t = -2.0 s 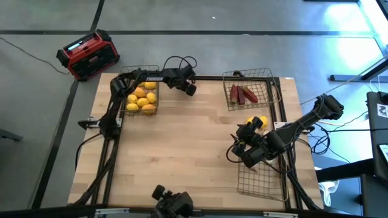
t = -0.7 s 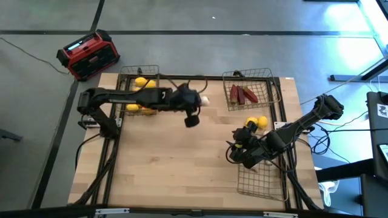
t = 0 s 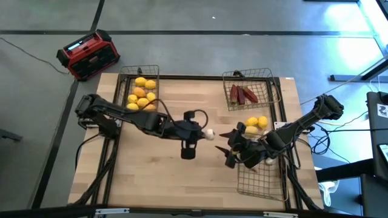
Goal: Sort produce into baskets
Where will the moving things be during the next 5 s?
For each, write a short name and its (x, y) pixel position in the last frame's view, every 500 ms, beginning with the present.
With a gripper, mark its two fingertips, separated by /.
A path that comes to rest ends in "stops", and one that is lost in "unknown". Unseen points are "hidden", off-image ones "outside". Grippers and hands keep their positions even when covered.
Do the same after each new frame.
white garlic bulb: (209, 134) (212, 142) (212, 145) (213, 147) (217, 147) (229, 148) (247, 155) (247, 155) hidden hidden hidden
robot's left gripper: (205, 134)/(205, 136) (208, 142)/(208, 144) (209, 146)/(208, 148) (209, 147)/(209, 149) (209, 145)/(209, 149) (201, 145)/(199, 154) stops
robot's right gripper: (216, 146)/(220, 136) (212, 149)/(215, 138) (210, 150)/(213, 139) (209, 154)/(210, 142) (209, 151)/(210, 143) (227, 153)/(228, 145) (252, 167)/(254, 160) (250, 172)/(252, 165) (248, 174)/(251, 168) (246, 174)/(249, 168) (245, 178)/(249, 170)

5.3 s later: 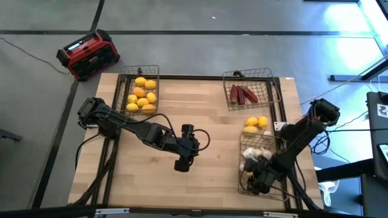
white garlic bulb: (244, 168) (246, 175) stops
robot's right gripper: (247, 182)/(251, 174) (250, 190)/(252, 182) (249, 184)/(252, 176) (249, 146)/(255, 141) (255, 124)/(262, 120) (259, 127)/(266, 123) (260, 130)/(267, 126) (263, 135)/(269, 130) (265, 138)/(270, 132) (268, 137)/(271, 133) (263, 132)/(266, 128)

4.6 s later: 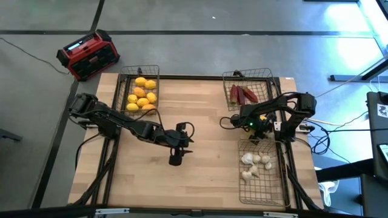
white garlic bulb: (269, 134) hidden hidden hidden hidden hidden hidden (244, 146) hidden hidden hidden
pale yellow potato: (250, 130) hidden hidden (240, 125) (231, 139) (222, 153) (215, 165) (209, 176) (207, 179) stops
robot's left gripper: (194, 143)/(192, 152) (194, 143)/(192, 152) (194, 143)/(193, 152) (196, 142)/(195, 150) (211, 126)/(213, 134) (212, 134)/(213, 142) (211, 140)/(211, 148) stops
robot's right gripper: (268, 136)/(271, 133) (262, 131)/(265, 127) (259, 129)/(262, 125) (251, 128)/(255, 125) (246, 127)/(249, 124) (243, 126)/(247, 122) (241, 134)/(244, 130) (247, 153)/(250, 148) (254, 167)/(256, 162) (257, 174)/(258, 168) (263, 174)/(265, 170)

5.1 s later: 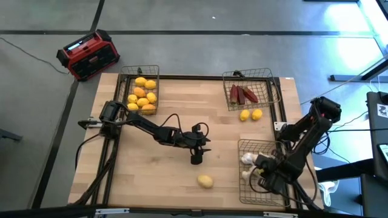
robot's right gripper: (263, 173)/(265, 168) (261, 173)/(264, 168) (263, 179)/(268, 170) (258, 164)/(264, 153) (249, 133)/(259, 126) (259, 117)/(271, 114) (258, 115)/(268, 111) (255, 113)/(269, 110) (253, 112)/(267, 109) (252, 113)/(266, 110) (252, 115)/(265, 112)

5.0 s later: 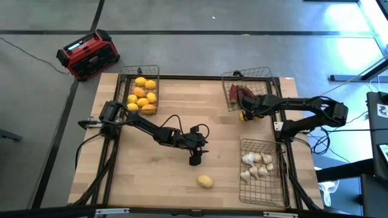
yellow lemon: (257, 114) (257, 114) hidden hidden hidden hidden hidden (208, 134) (204, 137) (202, 138) (200, 137)
robot's left gripper: (208, 144)/(208, 152) (208, 144)/(209, 152) (208, 144)/(209, 152) (208, 144)/(209, 152) (208, 144)/(209, 152) (208, 144)/(209, 151) (204, 138)/(204, 147) (197, 134)/(196, 144) (198, 132)/(197, 142) (199, 126)/(199, 142) (198, 129)/(198, 144)
robot's right gripper: (252, 115)/(265, 112) (254, 115)/(264, 113) (255, 115)/(264, 113) (255, 116)/(263, 114) (254, 114)/(262, 111) (256, 115)/(265, 111) (238, 120)/(245, 115) (213, 134)/(215, 126) (202, 144)/(204, 135) (201, 143)/(202, 135) (200, 143)/(200, 133)

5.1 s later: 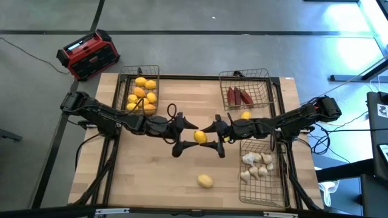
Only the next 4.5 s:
yellow lemon: (200, 137) (199, 136) (198, 136) (197, 135) (189, 131) (172, 115) (155, 94) (150, 85) hidden hidden
robot's left gripper: (198, 129)/(198, 143) (199, 128)/(200, 142) (199, 128)/(200, 142) (199, 130)/(200, 139) (194, 129)/(194, 138) (173, 111)/(177, 120) (150, 90)/(157, 96) (140, 83)/(148, 87) (139, 86)/(146, 89) (140, 86)/(147, 90)

